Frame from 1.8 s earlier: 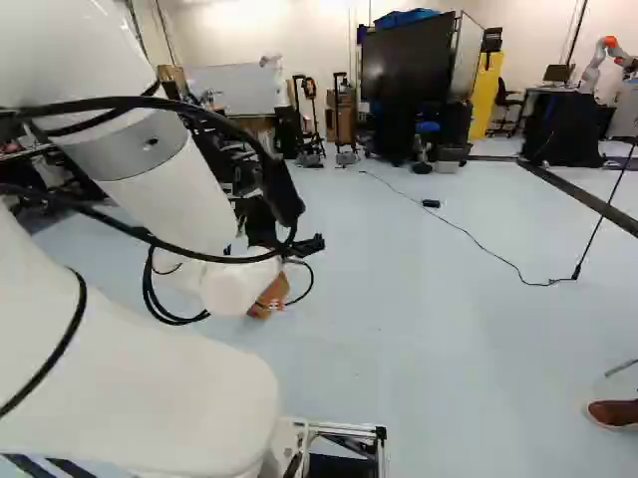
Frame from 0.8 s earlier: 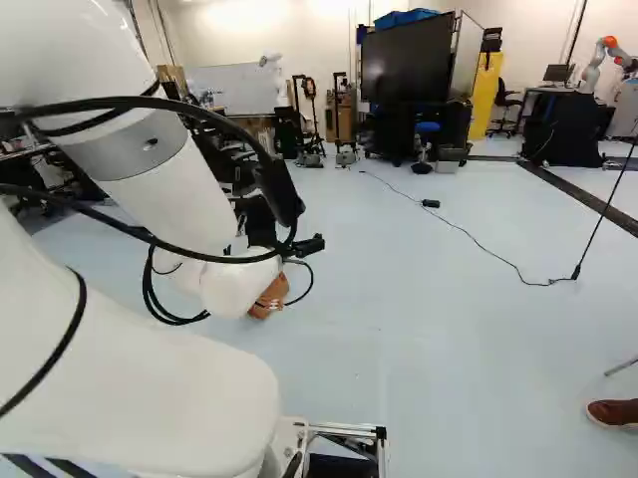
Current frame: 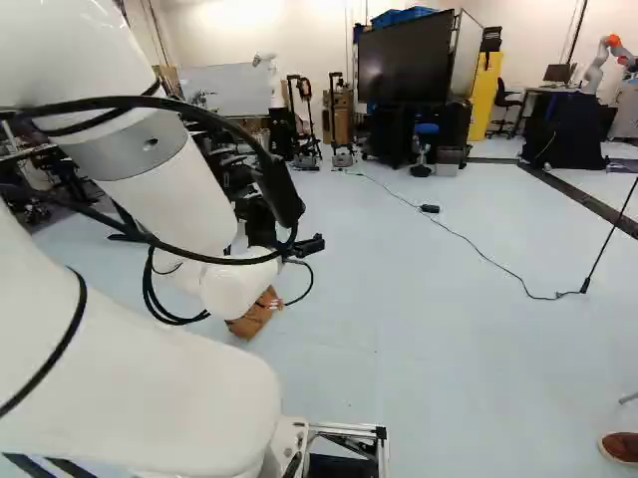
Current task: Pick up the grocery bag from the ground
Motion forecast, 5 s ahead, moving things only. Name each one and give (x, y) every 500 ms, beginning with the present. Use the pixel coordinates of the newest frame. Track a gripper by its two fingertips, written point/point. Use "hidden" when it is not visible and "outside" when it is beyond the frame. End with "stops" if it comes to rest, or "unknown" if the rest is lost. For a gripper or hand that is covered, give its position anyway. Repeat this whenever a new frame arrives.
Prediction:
brown paper grocery bag: (249, 309) (252, 314) (260, 320) (274, 329) (288, 344) (295, 357) stops
black two-finger gripper: (321, 239)/(273, 230) (321, 239)/(273, 230) (321, 239)/(273, 230) (321, 239)/(273, 230) (321, 239)/(273, 230) (322, 237)/(274, 229) (324, 237)/(275, 231) (324, 245)/(275, 242) (320, 257)/(273, 258) (317, 268)/(271, 274) (313, 273)/(270, 280)

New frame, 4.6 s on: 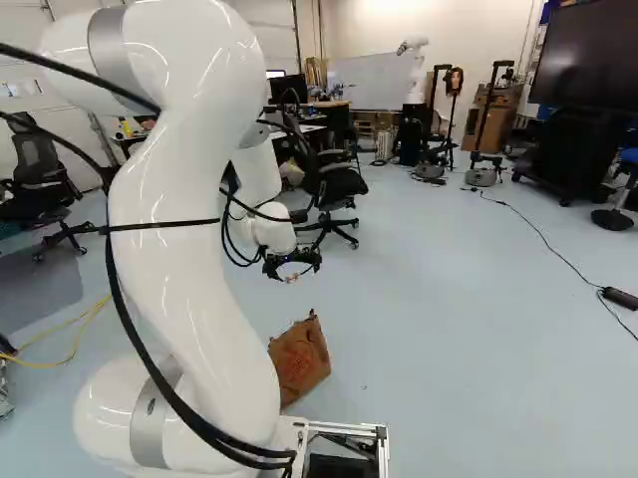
black two-finger gripper: (316, 270)/(271, 277) (312, 274)/(269, 281) (308, 278)/(268, 285) (305, 284)/(268, 289) (304, 297)/(274, 292) (302, 310)/(281, 295) (303, 321)/(286, 300) (303, 328)/(288, 307) (305, 335)/(290, 313) (305, 340)/(291, 318) (305, 345)/(292, 323)

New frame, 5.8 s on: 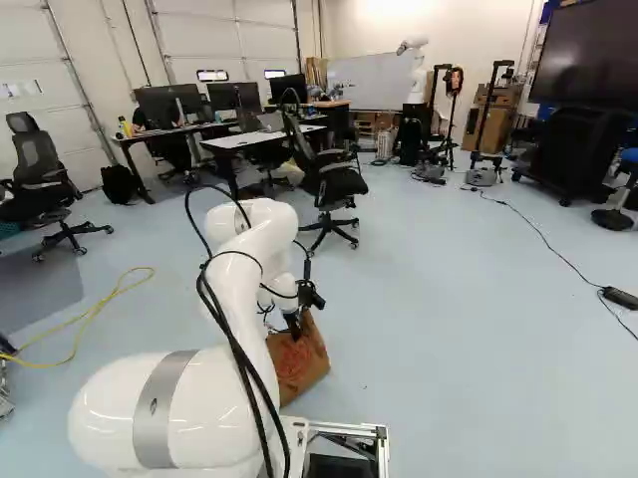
brown paper grocery bag: (294, 358) (293, 355) (290, 349) (287, 344) (286, 339) (284, 335) (283, 330) (281, 326) (279, 321) (278, 318) (279, 315)
black two-finger gripper: (296, 340)/(294, 335) (294, 336)/(293, 332) (290, 331)/(289, 327) (287, 327)/(286, 323) (285, 324)/(284, 320) (283, 320)/(282, 316) (280, 316)/(279, 312) (278, 312)/(277, 308) (276, 308)/(275, 304) (275, 305)/(274, 301) (276, 300)/(275, 296)

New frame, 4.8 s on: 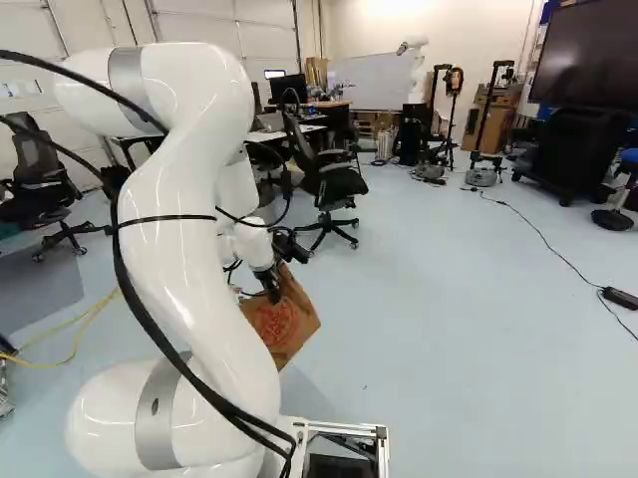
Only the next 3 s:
brown paper grocery bag: (278, 317) (279, 312) (282, 299) (285, 286) (291, 278) (297, 271) (303, 264)
black two-finger gripper: (275, 303)/(274, 299) (276, 295)/(276, 291) (279, 279)/(279, 275) (282, 263)/(282, 259) (286, 254)/(285, 250) (290, 247)/(288, 243) (293, 240)/(291, 236)

